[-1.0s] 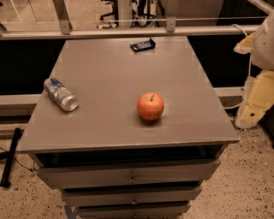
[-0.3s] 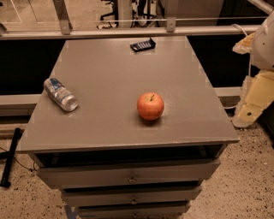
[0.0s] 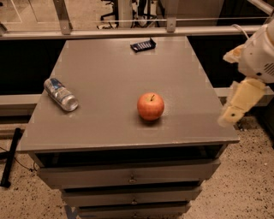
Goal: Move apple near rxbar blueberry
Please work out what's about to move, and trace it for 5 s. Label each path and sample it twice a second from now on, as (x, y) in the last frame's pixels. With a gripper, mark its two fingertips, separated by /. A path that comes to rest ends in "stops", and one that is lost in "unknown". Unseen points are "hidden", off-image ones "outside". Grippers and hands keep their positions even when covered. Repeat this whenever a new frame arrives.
red apple: (150, 106) (150, 106) (150, 106) (150, 106) (151, 105) (151, 105) (158, 100) (165, 86) (165, 77) (162, 62) (159, 46)
robot gripper with yellow fingers: (222, 123)/(224, 58) (193, 122)/(200, 68) (172, 123)/(181, 74) (159, 124)/(168, 78) (153, 121)/(161, 84) (147, 118)/(154, 90) (151, 112)/(158, 87) (159, 100)/(165, 74) (158, 89)/(165, 65) (155, 73)/(162, 52) (151, 56)/(159, 38)

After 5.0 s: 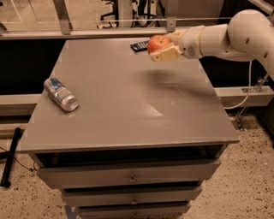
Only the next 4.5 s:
red apple: (159, 46) (155, 40) (152, 38) (152, 40) (155, 41) (158, 42) (161, 43) stops
robot gripper with yellow fingers: (151, 56)/(159, 38) (147, 50)/(156, 32) (144, 47)/(152, 30) (145, 48)/(153, 32) (148, 50)/(155, 33) (150, 52)/(158, 34) (152, 55)/(161, 34) (153, 58)/(165, 33) (155, 60)/(169, 31) (163, 58)/(177, 31)

